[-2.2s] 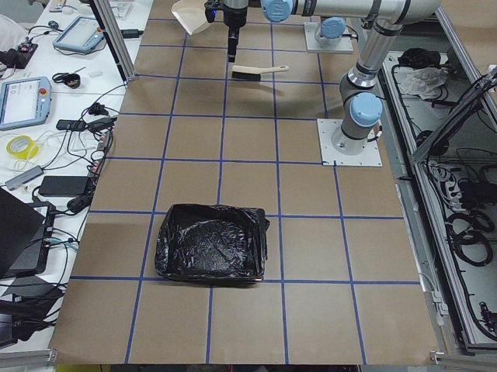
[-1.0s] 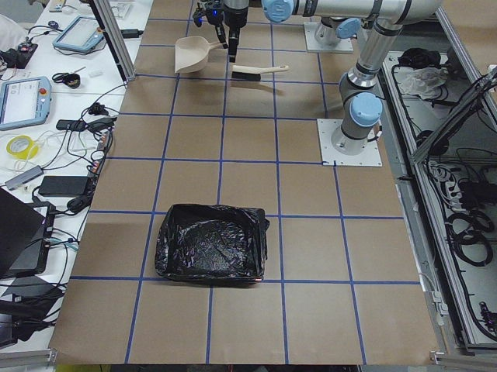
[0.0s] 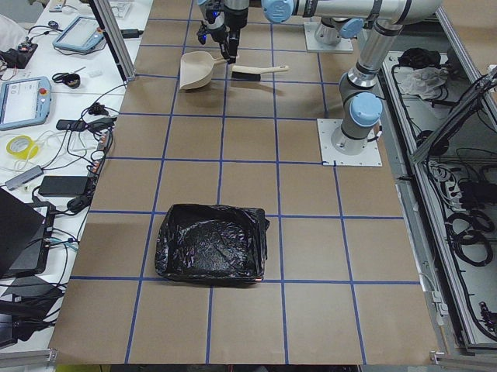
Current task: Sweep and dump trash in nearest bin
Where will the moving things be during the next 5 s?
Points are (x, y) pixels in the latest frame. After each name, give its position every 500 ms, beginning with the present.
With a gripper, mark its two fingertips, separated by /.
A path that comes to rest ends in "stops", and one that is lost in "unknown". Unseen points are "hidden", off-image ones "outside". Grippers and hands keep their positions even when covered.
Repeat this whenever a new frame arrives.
robot's right gripper: (232, 65)/(232, 62) (232, 67)/(231, 63) (231, 67)/(231, 63) (231, 68)/(231, 64) (227, 69)/(228, 59) (226, 51)/(227, 41) (238, 9)/(240, 0) outside outside outside outside

